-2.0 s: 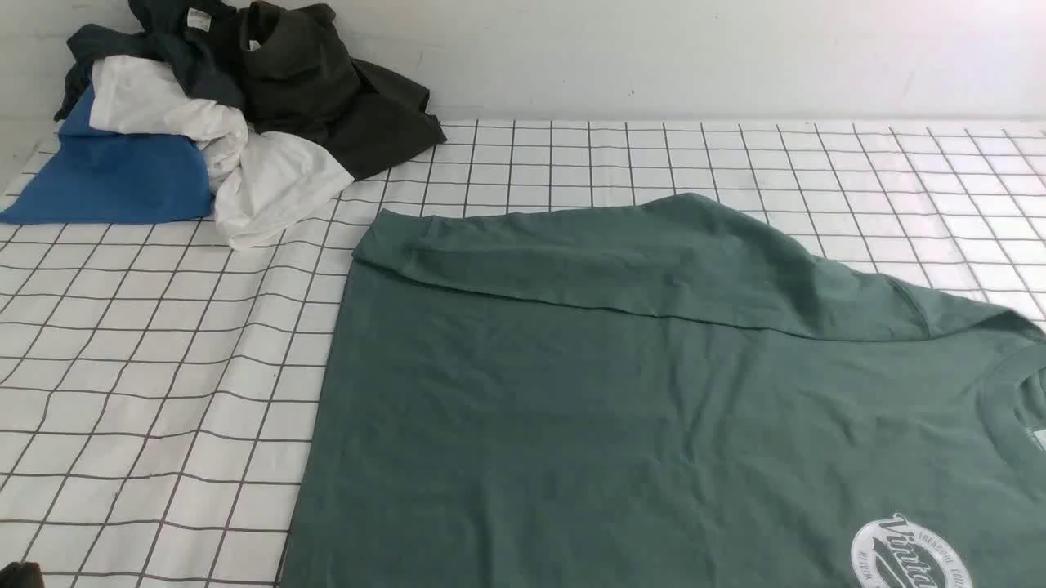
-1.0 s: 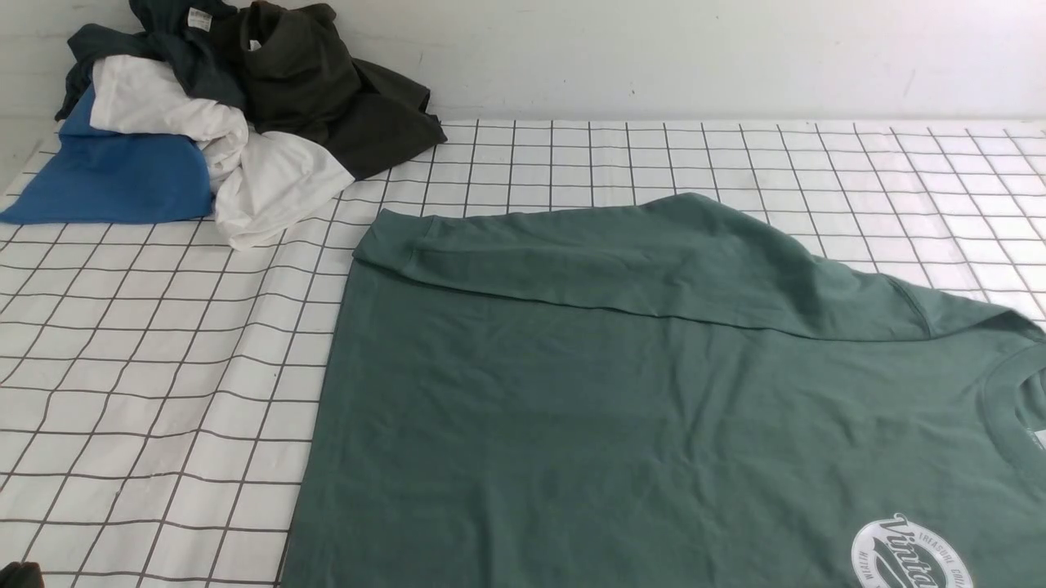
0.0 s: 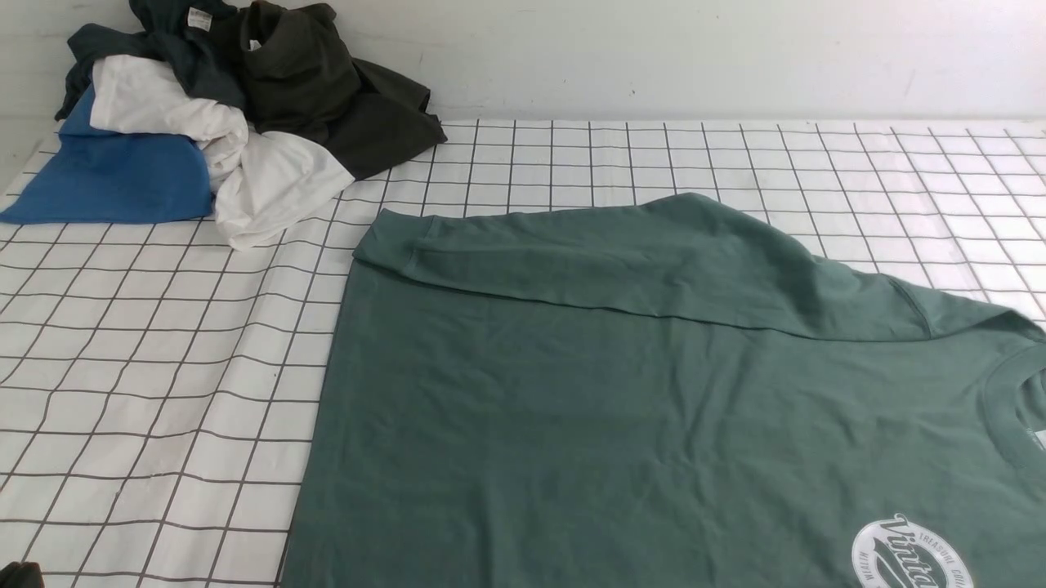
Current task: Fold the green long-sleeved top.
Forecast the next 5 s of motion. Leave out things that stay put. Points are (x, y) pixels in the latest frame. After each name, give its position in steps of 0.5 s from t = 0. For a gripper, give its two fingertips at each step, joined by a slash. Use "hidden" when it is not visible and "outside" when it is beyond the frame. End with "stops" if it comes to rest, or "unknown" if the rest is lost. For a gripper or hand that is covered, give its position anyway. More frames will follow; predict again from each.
robot's left gripper: outside outside (126, 554)/(126, 554) (84, 478)/(85, 478) outside outside outside outside (353, 320)/(355, 322) (346, 337)/(359, 344) (338, 221)/(392, 230)
robot's right gripper: outside outside outside outside (944, 552)/(944, 552) outside outside outside outside (933, 574)/(933, 574) (916, 461)/(916, 461)

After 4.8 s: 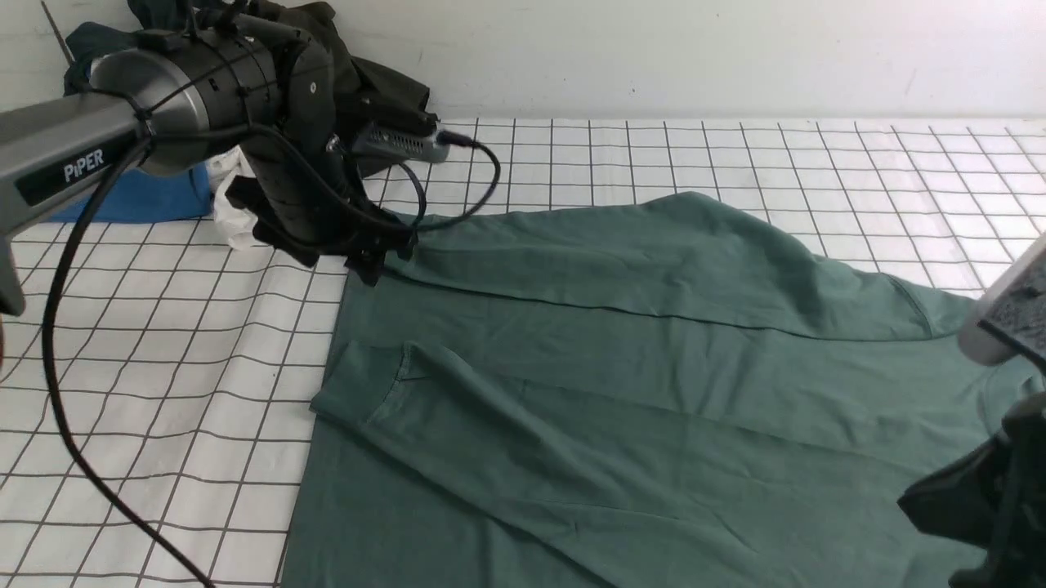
green long-sleeved top: (662, 418) (662, 418) (662, 418) (662, 419) (662, 421) (660, 434) (659, 436) (658, 437) (657, 438) (657, 438) (631, 443)
robot's left gripper: (324, 262)/(375, 278) (369, 236)/(415, 242) (389, 249)/(396, 250) (379, 212)/(379, 212) (374, 205)/(374, 205) (303, 334)/(303, 334) (272, 403)/(294, 413) (309, 577)/outside outside outside outside
robot's right gripper: (920, 513)/(920, 513) (921, 461)/(921, 461) (924, 469)/(924, 469) (925, 472)/(925, 472) (946, 462)/(946, 462) (964, 484)/(964, 484) (962, 505)/(962, 505) (934, 571)/(934, 571) (960, 566)/(960, 566) (965, 565)/(965, 565) (981, 557)/(986, 545)

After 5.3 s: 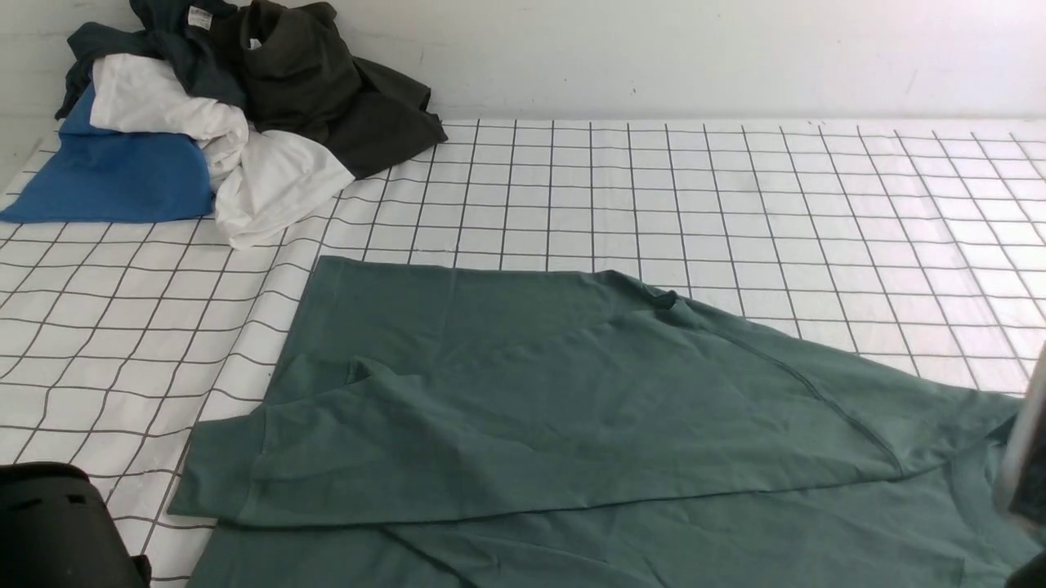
green long-sleeved top: (597, 451) (597, 451) (592, 449) (583, 447) (572, 442) (551, 425) (551, 425) (551, 425) (551, 425) (560, 420) (585, 395)
robot's left gripper: outside outside outside outside (179, 478)/(180, 480) (277, 378)/(278, 379) outside outside outside outside (257, 294)/(259, 297)
robot's right gripper: outside outside outside outside (960, 476)/(961, 474) (888, 380)/(889, 378) (868, 372)/(869, 371) (864, 369)/(865, 367) (859, 366)/(860, 365) (863, 365)/(863, 364) (889, 333)/(890, 332)

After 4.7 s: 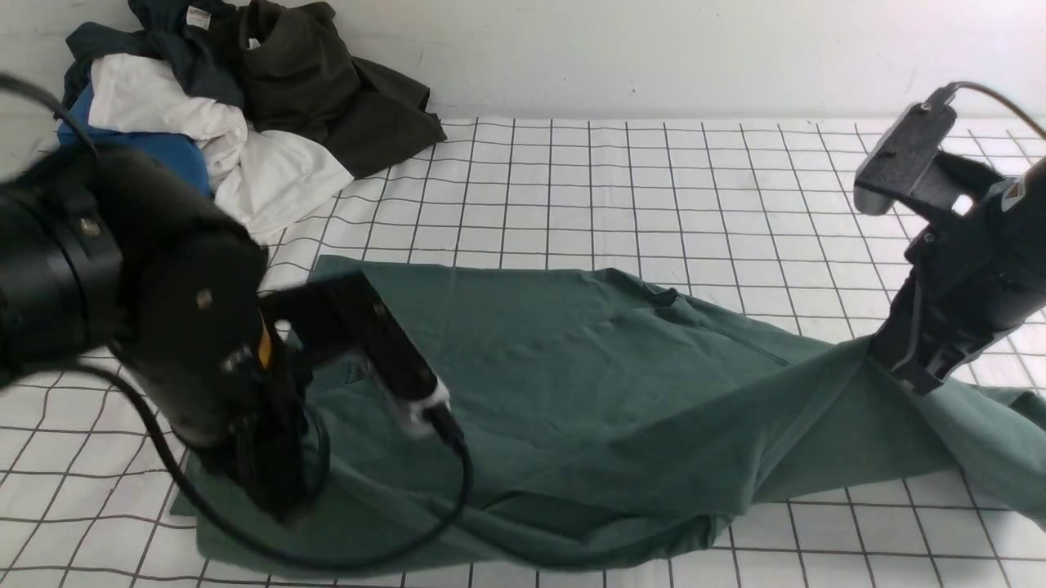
green long-sleeved top: (569, 416) (599, 377) (618, 357) (613, 356) (608, 358) (604, 352) (601, 348) (601, 348) (605, 350) (613, 355) (621, 361)
robot's left gripper: (266, 463)/(268, 466) (278, 225)/(280, 227) (302, 249)/(304, 251) (278, 228)/(298, 239) (291, 189)/(332, 205) (327, 222)/(327, 222) (393, 234)/(393, 234) (433, 258)/(433, 258) (395, 347)/(395, 347) (333, 383)/(333, 383) (335, 380)/(335, 380)
robot's right gripper: (883, 354)/(883, 353) (870, 281)/(871, 280) (850, 280)/(851, 279) (839, 251)/(863, 239) (679, 304)/(698, 293) (718, 260)/(733, 256) (889, 225)/(908, 219) (1014, 385)/outside (986, 390)/(1027, 389) outside outside

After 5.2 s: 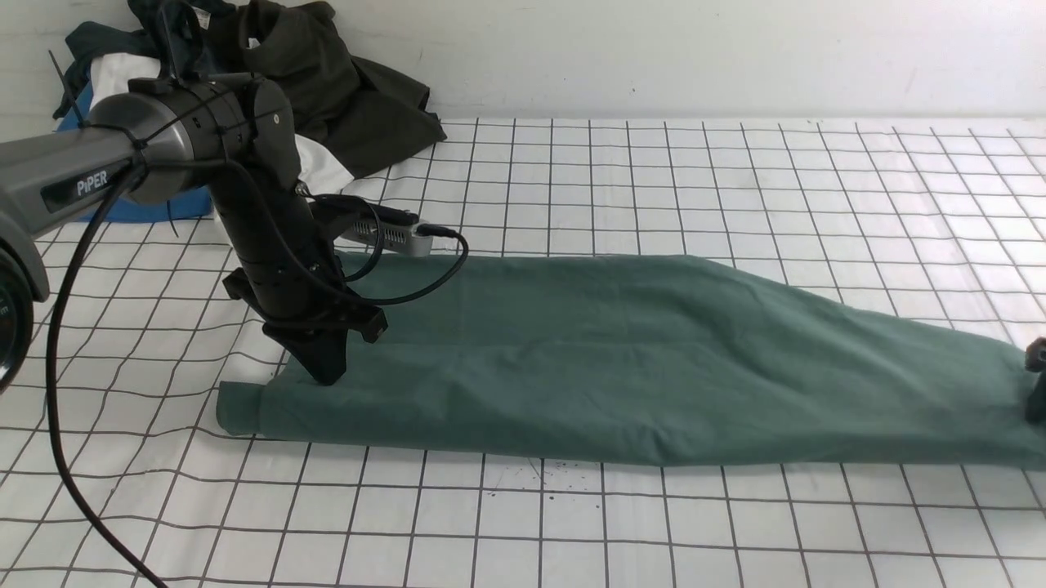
green long-sleeved top: (624, 363) (647, 361) (653, 350) (554, 344) (534, 364) stops
robot's left gripper: (335, 380)/(336, 380) (336, 380)/(336, 380) (307, 257)/(307, 257) (192, 110)/(192, 110) (187, 158)/(187, 158) (351, 286)/(351, 286) (373, 426)/(373, 426) (282, 271)/(282, 271) (68, 518)/(68, 518) (4, 565)/(4, 565) (4, 566)/(4, 566)
robot's right gripper: (1041, 418)/outside outside outside (457, 199)/(466, 195) (354, 221)/(413, 200) (572, 255)/(584, 248) (633, 420)/(633, 420) (709, 195)/(709, 195) (962, 71)/(962, 71) outside outside

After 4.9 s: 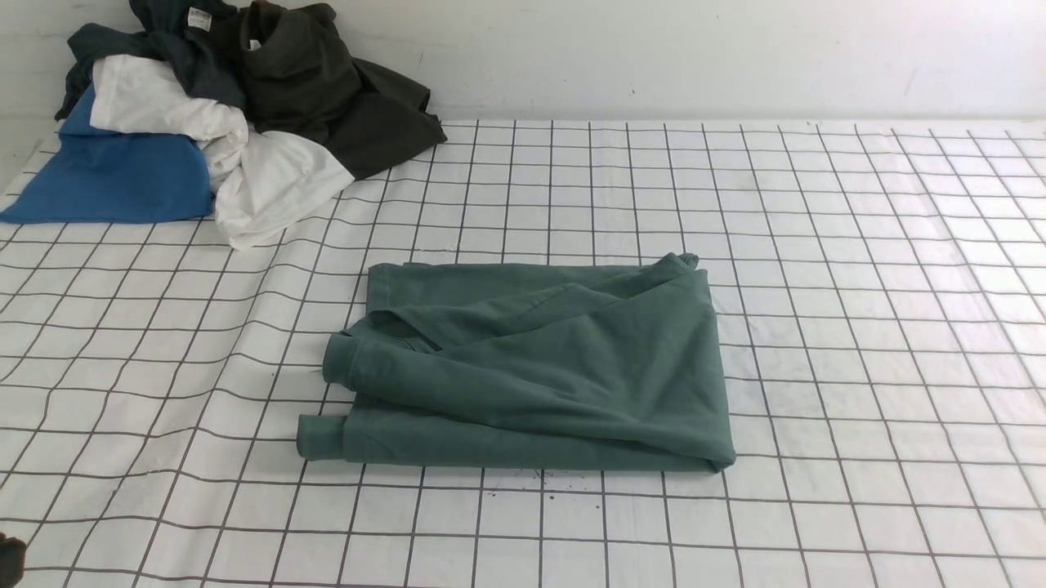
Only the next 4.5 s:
robot's left gripper: (4, 566)/(4, 566) (4, 566)/(4, 566) (4, 566)/(4, 566) (5, 566)/(5, 566) (5, 566)/(5, 566) (5, 566)/(5, 566) outside (20, 586)/(20, 586) outside outside

